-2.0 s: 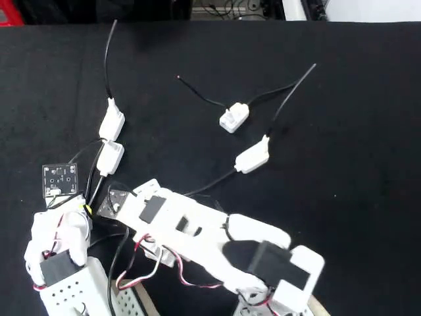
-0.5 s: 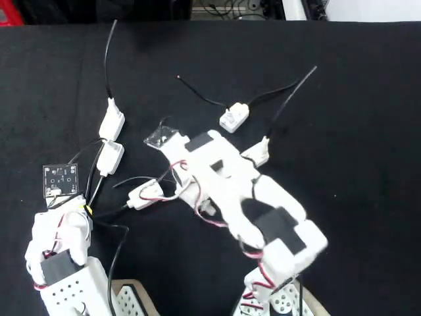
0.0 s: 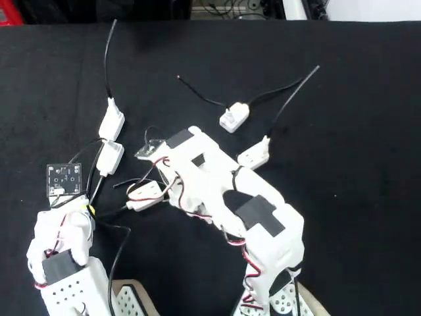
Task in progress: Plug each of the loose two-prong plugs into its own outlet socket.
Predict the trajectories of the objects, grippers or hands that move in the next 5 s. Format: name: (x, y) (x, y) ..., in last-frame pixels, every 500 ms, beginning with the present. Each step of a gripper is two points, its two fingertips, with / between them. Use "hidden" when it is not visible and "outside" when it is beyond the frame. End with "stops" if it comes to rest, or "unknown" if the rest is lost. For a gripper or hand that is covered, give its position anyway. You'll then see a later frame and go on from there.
white two-prong plug with black cord: hidden hidden hidden hidden hidden hidden hidden (185, 186) (167, 203) (161, 206) (163, 194)
left gripper: (80, 214)/(88, 213) (80, 214)/(89, 214) (82, 215)/(90, 214) (82, 215)/(90, 214) (82, 215)/(90, 214) (82, 215)/(91, 213) (86, 189)/(97, 188) (105, 142)/(127, 144) (140, 146)/(162, 148) (139, 156)/(161, 158) (78, 167)/(89, 164)
right gripper: (194, 205)/(207, 196) (194, 204)/(206, 195) (194, 203)/(206, 194) (195, 203)/(206, 194) (194, 202)/(205, 194) (191, 199)/(202, 190) (180, 196)/(192, 187) (176, 188)/(190, 182) (162, 206)/(174, 198) (155, 210)/(168, 201) (155, 197)/(170, 190)

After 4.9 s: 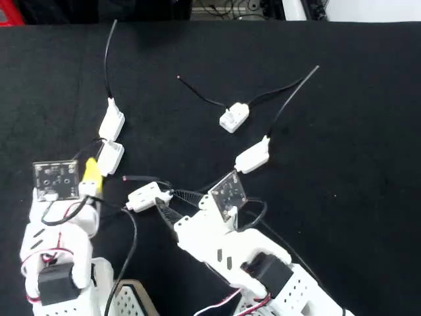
white two-prong plug with black cord: (164, 196) (160, 186) (160, 180) (160, 178) (157, 182) (155, 188) (148, 195) (141, 202) (144, 200) stops
white outlet socket with black cord: (145, 197) (145, 197) (145, 197) (145, 197) (142, 201) (141, 203) (138, 207) (136, 211) stops
left gripper: (79, 161)/(91, 158) (74, 191)/(82, 189) (69, 205)/(77, 204) (69, 208)/(77, 207) (69, 208)/(77, 207) (69, 208)/(77, 207) (74, 208)/(82, 208) (79, 208)/(87, 208) (76, 205)/(84, 205) (28, 169)/(38, 164) (94, 187)/(103, 185)
right gripper: (156, 199)/(171, 192) (151, 188)/(166, 183) (151, 184)/(167, 179) (151, 181)/(167, 177) (148, 185)/(164, 181) (147, 190)/(162, 185) (142, 199)/(157, 192) (138, 209)/(151, 199) (170, 209)/(183, 200) (216, 180)/(227, 177) (233, 195)/(242, 193)

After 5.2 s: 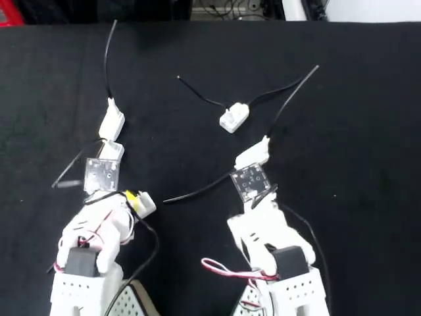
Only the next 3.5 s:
left gripper: (120, 194)/(129, 194) (125, 204)/(133, 204) (123, 205)/(131, 205) (120, 205)/(128, 205) stops

